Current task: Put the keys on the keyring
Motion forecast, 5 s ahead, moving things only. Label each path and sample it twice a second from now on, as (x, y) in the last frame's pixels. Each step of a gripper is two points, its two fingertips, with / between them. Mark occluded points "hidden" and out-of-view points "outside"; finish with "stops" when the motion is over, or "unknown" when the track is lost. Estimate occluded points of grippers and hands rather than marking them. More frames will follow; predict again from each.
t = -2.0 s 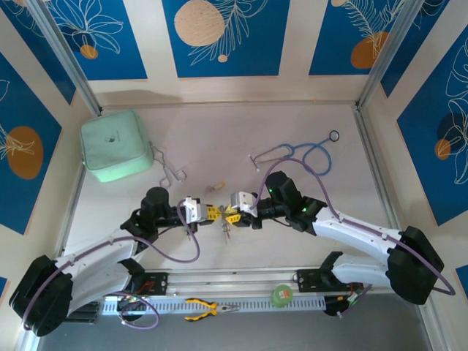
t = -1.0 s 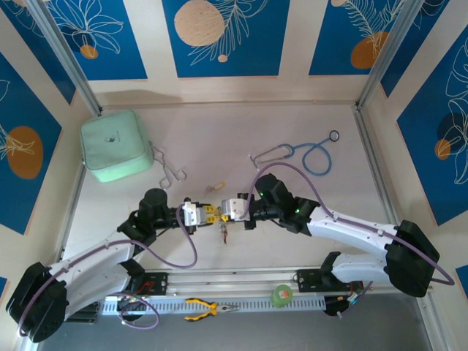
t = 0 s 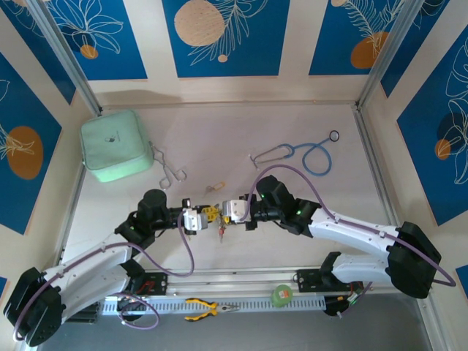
large metal keyring with keys: (221, 226) (224, 225) (222, 224) (223, 218) (221, 211) (216, 200) (212, 189) stops
key with green tag: (187, 230) (187, 230) (187, 230) (187, 230) (187, 230) hidden hidden hidden hidden hidden (234, 231)
robot's left gripper: (218, 212)/(218, 213) (218, 213)/(218, 213) (218, 209)/(219, 214) (217, 209)/(217, 210) (213, 198)/(213, 198) (206, 180)/(206, 181) (200, 172)/(201, 172) stops
robot's right gripper: (224, 216)/(224, 211) (223, 214)/(222, 211) (222, 212)/(222, 212) (225, 211)/(225, 203) (235, 199)/(238, 192) (219, 226)/(219, 217) (192, 240)/(193, 230) (183, 233)/(185, 223) (207, 230)/(208, 228) (227, 222)/(233, 214) (233, 224)/(243, 223)

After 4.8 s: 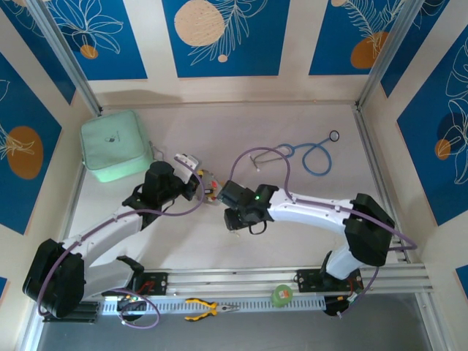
large metal keyring with keys: (210, 187) (210, 188) (211, 188) (211, 188) (211, 188) (210, 188) (214, 193) (222, 205) (226, 216) (228, 223) (226, 222)
key with green tag: (234, 231) (235, 231) hidden hidden hidden hidden (252, 197) (247, 199) (239, 206) (232, 211) (229, 212)
robot's left gripper: (201, 173)/(201, 173) (201, 173)/(202, 174) (201, 173)/(202, 174) (202, 174)/(202, 175) (202, 174)/(202, 175) (202, 174)/(202, 175) (205, 176)/(205, 176) (218, 189)/(219, 190) (224, 206)/(224, 206) stops
robot's right gripper: (233, 221)/(242, 218) (234, 226)/(242, 228) (233, 230)/(240, 233) (231, 229)/(235, 231) (231, 228)/(235, 230) (234, 229)/(234, 229) (251, 208)/(252, 208) (249, 195)/(250, 194) (241, 202)/(241, 202) (232, 211)/(232, 211) (229, 207)/(229, 207)

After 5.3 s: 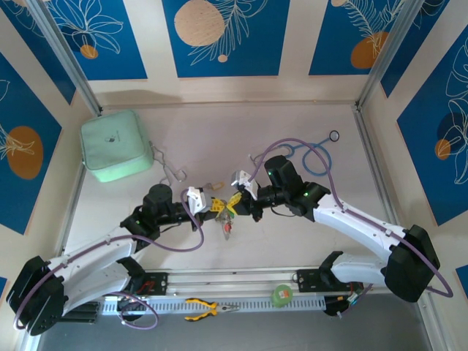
key with green tag: (229, 212) (228, 212) (228, 213) (228, 211) (227, 210) (230, 206) (232, 208) (229, 219) stops
robot's right gripper: (228, 206)/(228, 206) (227, 204)/(227, 204) (228, 204)/(228, 203) (228, 201)/(228, 201) (227, 200)/(227, 200) (227, 202)/(229, 200) (235, 202)/(237, 192) (230, 213)/(230, 205) (234, 214)/(234, 209) (233, 213)/(233, 213) (234, 215)/(233, 207)

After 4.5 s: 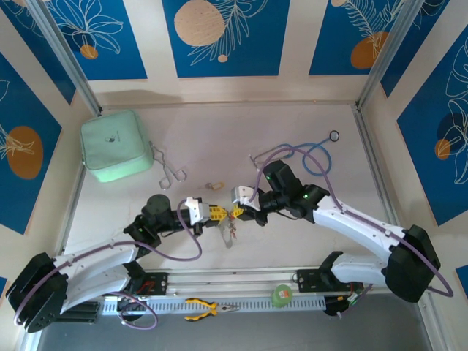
robot's right gripper: (233, 213)/(233, 213) (234, 215)/(233, 207) (231, 216)/(231, 210) (230, 214)/(230, 214) (229, 211)/(229, 210) (230, 211)/(229, 203) (230, 213)/(229, 206) (227, 212)/(227, 212) (229, 210)/(229, 210) (228, 213)/(227, 206) (231, 213)/(230, 206)

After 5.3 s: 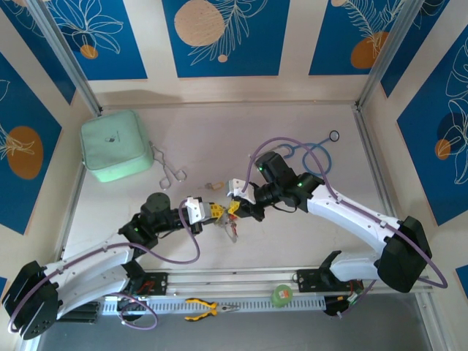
robot's left gripper: (223, 210)/(223, 211) (224, 212)/(224, 213) (225, 211)/(225, 212) (225, 210)/(225, 210) (222, 206)/(223, 213) (221, 209)/(223, 215) (222, 209)/(222, 210) (223, 208)/(223, 209) (219, 201)/(223, 213) (220, 204)/(222, 209) (221, 207)/(222, 208)
robot's right gripper: (230, 211)/(230, 210) (231, 214)/(231, 210) (231, 211)/(231, 204) (229, 209)/(229, 209) (229, 210)/(229, 209) (228, 212)/(228, 211) (231, 210)/(231, 202) (228, 210)/(228, 203) (227, 207)/(227, 207) (225, 208)/(225, 208) (230, 210)/(230, 201)

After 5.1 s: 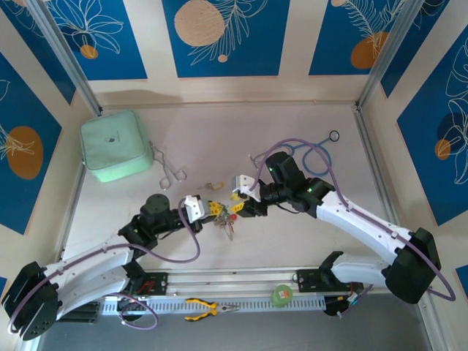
robot's right gripper: (232, 209)/(232, 200) (229, 208)/(229, 201) (230, 205)/(230, 205) (230, 206)/(230, 206) (229, 208)/(229, 202) (227, 207)/(227, 207) (229, 206)/(229, 205) (227, 207)/(227, 207) (231, 209)/(230, 200) (231, 207)/(230, 204) (230, 210)/(230, 210)

